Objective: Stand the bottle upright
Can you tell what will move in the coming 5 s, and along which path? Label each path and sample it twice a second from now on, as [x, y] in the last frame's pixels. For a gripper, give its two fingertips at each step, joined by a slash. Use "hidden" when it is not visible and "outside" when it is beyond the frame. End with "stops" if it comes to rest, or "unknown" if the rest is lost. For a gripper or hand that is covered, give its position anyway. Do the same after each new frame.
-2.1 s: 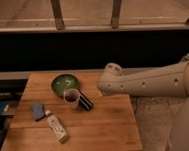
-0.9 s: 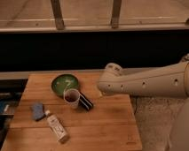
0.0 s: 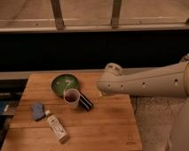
robot's right gripper: [100, 96]/[118, 91] [98, 95]/[116, 90] [81, 93]/[98, 84] [54, 102]/[72, 88] [49, 106]/[66, 91] [45, 110]/[61, 94] [32, 122]/[47, 104] [32, 127]/[46, 108] [35, 127]/[49, 109] [36, 126]/[48, 108] [38, 125]/[49, 107]

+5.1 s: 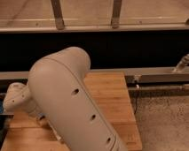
clear plastic bottle with white label: [57, 128] [57, 128] [57, 128] [57, 128] [57, 127] [58, 122] [54, 114] [51, 107] [50, 104] [48, 100] [47, 99]
robot's right gripper: [39, 124]/[50, 107] [43, 122]/[54, 106] [44, 123]/[56, 106] [43, 123]/[55, 107] [45, 123]/[53, 111] [49, 117]/[50, 115] [45, 110]/[46, 109] [41, 101]/[42, 100] [38, 92]/[39, 91] [35, 91]/[36, 90] [34, 90]/[35, 89]

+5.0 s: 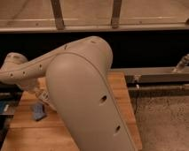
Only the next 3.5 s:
clear plastic bottle with white label: [47, 99] [45, 98] [43, 98] [42, 97] [41, 94] [43, 92] [44, 92] [45, 93]
robot's right gripper: [34, 90]/[35, 89] [32, 89]/[33, 88] [30, 89]/[31, 88] [29, 88]/[30, 87] [29, 85]/[30, 84] [30, 84]/[31, 83] [31, 84]/[34, 82] [28, 90]/[40, 78]

